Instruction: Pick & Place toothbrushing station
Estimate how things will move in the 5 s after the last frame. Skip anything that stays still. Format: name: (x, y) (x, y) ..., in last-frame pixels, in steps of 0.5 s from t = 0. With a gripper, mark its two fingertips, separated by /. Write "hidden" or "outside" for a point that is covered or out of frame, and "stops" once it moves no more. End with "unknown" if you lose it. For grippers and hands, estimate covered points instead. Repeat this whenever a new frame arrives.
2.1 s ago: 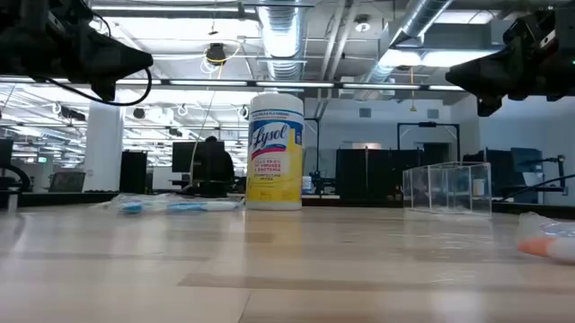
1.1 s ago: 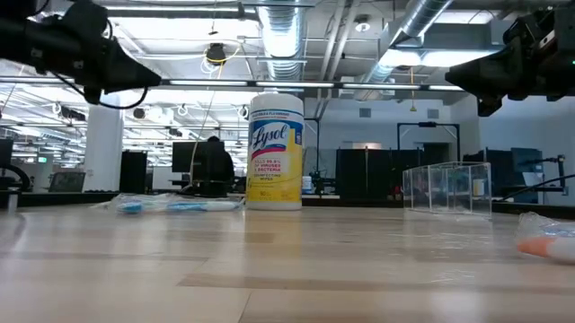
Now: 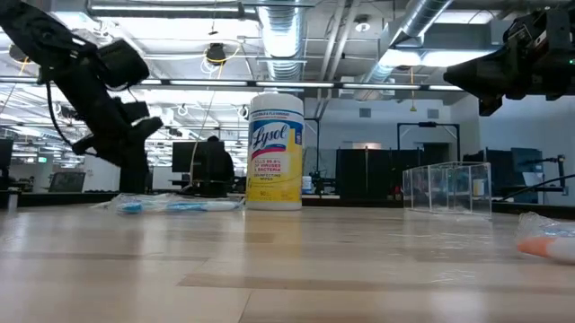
green wrapped toothbrush: (131, 201) (131, 201) (131, 201) (131, 201) (131, 201) (130, 201) (132, 197) (142, 186) (154, 170) (178, 130) (201, 84)
robot's left gripper: (139, 175)/(146, 174) (138, 193)/(149, 192) (139, 194)/(154, 192) (136, 198)/(150, 197) (134, 200)/(148, 200) (136, 200)/(146, 201) (142, 199)/(142, 199) (141, 198)/(141, 198) (164, 163)/(164, 163) (187, 124)/(187, 124) (209, 76)/(209, 76)

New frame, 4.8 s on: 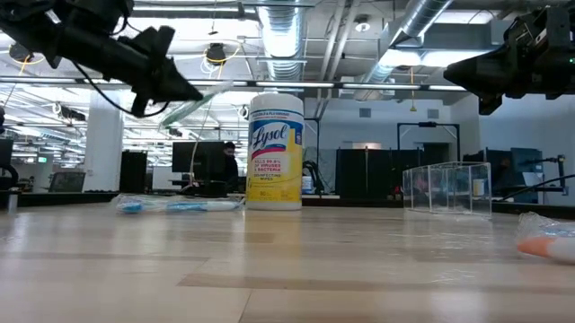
green wrapped toothbrush: (194, 104) (211, 55) (236, 45) (257, 33) (276, 28) (280, 27) (280, 27) (280, 27) (281, 25) (287, 25) (301, 29)
robot's left gripper: (203, 96)/(203, 95) (218, 45)/(218, 44) (245, 37)/(245, 37) (263, 12)/(263, 12) (287, 10)/(287, 10) (288, 8)/(288, 8) (288, 8)/(288, 8) (288, 8)/(288, 8) (288, 8)/(288, 8) outside (304, 3)/(304, 3)
robot's right gripper: (446, 71)/(443, 76) (446, 70)/(443, 75) (447, 61)/(444, 67) (451, 32)/(448, 39) (423, 20)/(421, 27) (384, 7)/(383, 14) outside/(339, 0) outside outside stops

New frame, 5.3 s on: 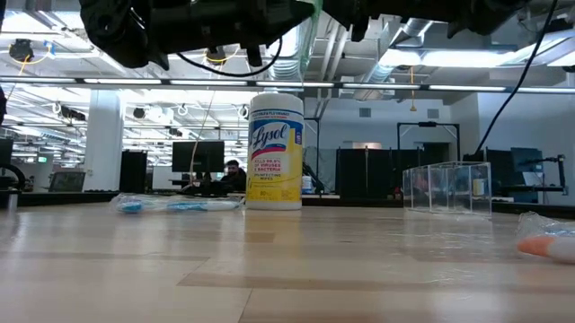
green wrapped toothbrush: (309, 30) (310, 30) (310, 30) (311, 30) (312, 35) (319, 41) (347, 41) (377, 56) (399, 83) (409, 106) (417, 127)
robot's left gripper: (313, 9)/(313, 9) (312, 7)/(312, 7) (312, 8)/(312, 8) (312, 9)/(312, 8) (309, 18)/(310, 16) (309, 24)/(314, 8) stops
robot's right gripper: outside outside outside outside outside (308, 0)/(308, 1) (338, 1)/(338, 2) (370, 29)/(370, 29) (389, 65)/(389, 65) (398, 83)/(398, 83) (406, 105)/(407, 105)

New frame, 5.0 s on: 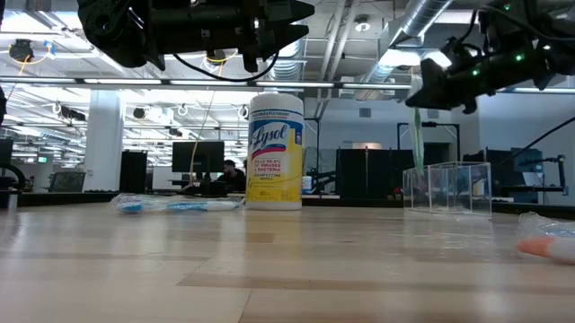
green wrapped toothbrush: (417, 127) (422, 146) (419, 154) (413, 160) (408, 166) stops
robot's right gripper: (406, 105)/(407, 105) (412, 119)/(412, 120) (414, 136)/(414, 136) (407, 144)/(408, 144) (404, 145)/(410, 148) (401, 143)/(413, 148) (399, 142)/(410, 147) (396, 130)/(406, 136) (392, 117)/(397, 124) (400, 97)/(394, 107) (445, 118)/(429, 129)

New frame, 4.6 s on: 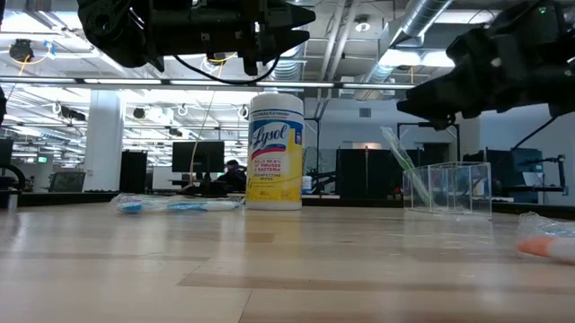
blue wrapped toothbrush: (564, 229) (564, 229) (564, 229) (564, 229) (564, 229) (564, 229) (564, 229) (564, 223) (556, 205) (521, 150) (470, 110)
robot's right gripper: (407, 95)/(398, 106) (458, 124)/(439, 135) (549, 151)/(522, 164) outside outside outside outside outside outside outside (523, 124)/(523, 124)

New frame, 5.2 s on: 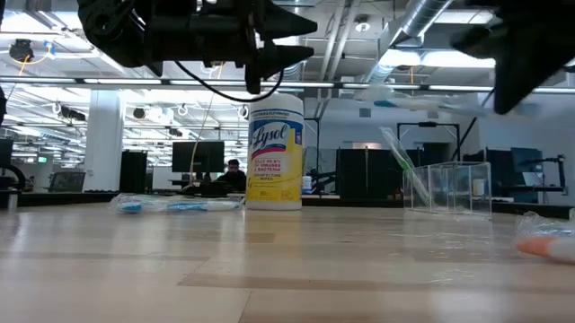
blue wrapped toothbrush: (451, 105) (399, 76) (373, 67) (367, 65) (365, 62) (363, 60) (362, 59) (358, 55) (344, 58) (335, 58) (326, 56)
robot's left gripper: (313, 50)/(317, 28) (314, 69)/(315, 43) (310, 74)/(309, 42) (307, 78)/(308, 44) (307, 79)/(309, 44) (314, 71)/(315, 34) (315, 76)/(317, 39) (313, 73)/(316, 33) (310, 69)/(312, 26) (304, 81)/(309, 44) (303, 82)/(307, 49)
robot's right gripper: (494, 109)/(494, 109) (438, 83)/(438, 83) (417, 72)/(417, 72) (412, 70)/(412, 70) (408, 68)/(408, 68) (407, 68)/(407, 68) (404, 66)/(404, 66) (401, 64)/(401, 64) (393, 63)/(393, 63) (377, 75)/(377, 75) (368, 57)/(368, 57)

